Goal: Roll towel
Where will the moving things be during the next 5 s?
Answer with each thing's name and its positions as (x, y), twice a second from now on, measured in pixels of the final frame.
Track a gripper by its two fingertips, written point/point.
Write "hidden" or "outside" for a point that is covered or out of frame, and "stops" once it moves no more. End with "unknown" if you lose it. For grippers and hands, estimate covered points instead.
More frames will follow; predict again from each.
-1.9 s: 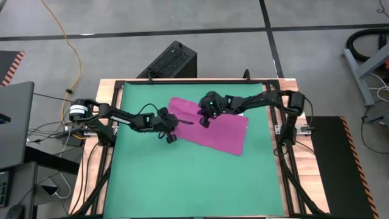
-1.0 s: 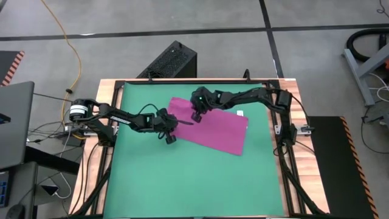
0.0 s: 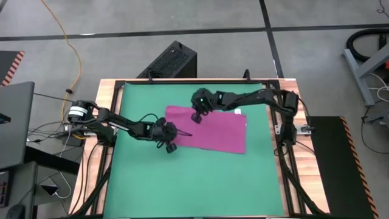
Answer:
magenta towel: (205, 130) (207, 138) (207, 139) (207, 147) (207, 155) (206, 157) (204, 154) (202, 151) (203, 148) (204, 144) (201, 143)
robot's left gripper: (175, 137)/(175, 137) (187, 171)/(187, 171) (182, 133)/(182, 133) (179, 131)/(179, 131) (180, 157)/(180, 157) (183, 157)/(183, 157) (183, 140)/(183, 140) (191, 136)/(191, 136) (187, 136)/(187, 136) (184, 138)/(184, 138) (183, 142)/(183, 142)
robot's right gripper: (192, 108)/(192, 108) (203, 154)/(203, 154) (199, 153)/(199, 153) (201, 158)/(201, 158) (215, 144)/(215, 144) (213, 132)/(213, 132) (198, 114)/(198, 114) (204, 149)/(204, 149) (217, 152)/(217, 152) (217, 139)/(217, 139) (214, 151)/(214, 151)

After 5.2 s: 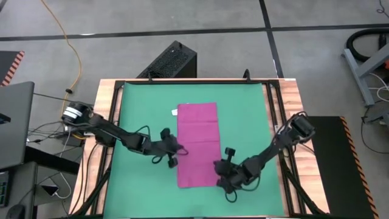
magenta towel: (199, 144) (199, 144) (198, 145) (197, 145) (197, 145) (197, 145) (196, 147) (194, 150) stops
robot's left gripper: (184, 148)/(184, 148) (184, 175)/(184, 175) (180, 178)/(180, 178) (180, 182)/(180, 182) (177, 184)/(177, 184) (178, 183)/(178, 183) (179, 186)/(179, 186) (175, 183)/(175, 183) (175, 188)/(175, 188) (174, 186)/(172, 190) (173, 180)/(170, 186)
robot's right gripper: (213, 162)/(213, 162) (214, 167)/(214, 167) (214, 168)/(214, 168) (209, 179)/(209, 179) (211, 182)/(211, 182) (214, 182)/(214, 182) (214, 181)/(214, 181) (211, 182)/(211, 182) (212, 195)/(211, 190) (212, 202)/(208, 190) (211, 196)/(208, 185)

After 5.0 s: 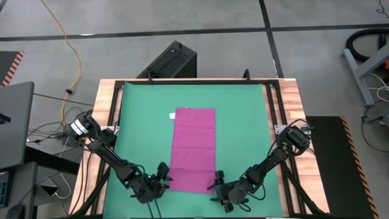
magenta towel: (193, 150) (193, 150) (193, 150) (193, 150) (193, 150) (194, 149) (194, 148) (196, 148) (197, 147) (197, 145) (197, 142)
robot's left gripper: (173, 180)/(170, 186) (172, 181)/(169, 187) (171, 186)/(168, 193) (172, 182)/(170, 188) (171, 183)/(171, 184) (171, 183)/(171, 183) (175, 183)/(175, 184) (176, 182)/(176, 182) (178, 180)/(178, 180) (178, 179)/(178, 179) (178, 171)/(178, 171)
robot's right gripper: (211, 196)/(208, 185) (212, 194)/(211, 183) (211, 193)/(211, 182) (211, 193)/(211, 182) (211, 193)/(211, 182) (213, 186)/(213, 182) (211, 188)/(211, 188) (211, 188)/(211, 188) (211, 186)/(211, 185) (212, 180)/(212, 180) (214, 174)/(215, 174)

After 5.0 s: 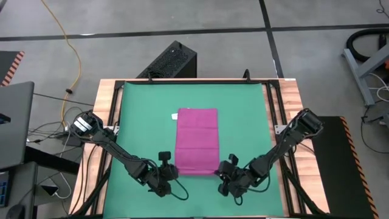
robot's right gripper: (214, 174)/(215, 174) (216, 172)/(216, 172) (216, 173)/(216, 173) (216, 174)/(216, 173) (216, 174)/(216, 174) (215, 176)/(215, 173) (213, 185)/(214, 175) (214, 184)/(214, 174) (213, 183)/(213, 173) (214, 178)/(215, 169) (216, 171)/(216, 170)

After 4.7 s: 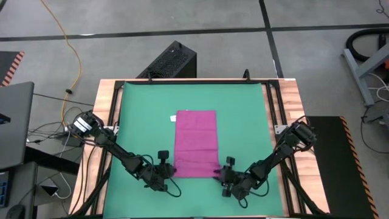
magenta towel: (196, 144) (196, 144) (196, 144) (196, 144) (198, 146) (201, 146) (202, 145) (202, 145) (202, 145) (203, 147) (204, 153)
robot's left gripper: (176, 171)/(176, 171) (175, 179)/(175, 179) (180, 173)/(178, 180) (179, 169)/(178, 176) (178, 174)/(178, 174) (179, 172)/(179, 172) (182, 166)/(182, 166) (181, 162)/(181, 162) (180, 161)/(180, 163) (179, 167)/(179, 167) (177, 181)/(177, 181)
robot's right gripper: (215, 174)/(216, 169) (216, 171)/(216, 170) (215, 173)/(216, 171) (215, 174)/(216, 172) (212, 180)/(212, 179) (212, 181)/(212, 180) (214, 174)/(214, 173) (215, 174)/(215, 173) (216, 174)/(216, 173) (215, 178)/(215, 177) (215, 186)/(215, 186)

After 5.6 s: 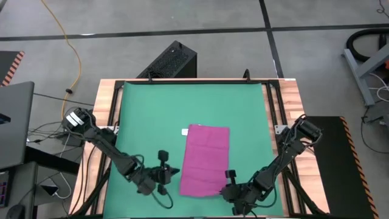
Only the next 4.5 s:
robot's left gripper: (181, 170)/(181, 170) (190, 183)/(190, 183) (190, 183)/(190, 183) (188, 182)/(188, 182) (186, 183)/(186, 183) (186, 184)/(186, 184) (183, 186)/(183, 186) (182, 194)/(182, 194) (187, 195)/(187, 195) (191, 190)/(191, 190)
robot's right gripper: (220, 194)/(220, 193) (220, 191)/(220, 191) (220, 192)/(220, 191) (220, 186)/(220, 186) (221, 181)/(221, 180) (223, 180)/(223, 179) stops

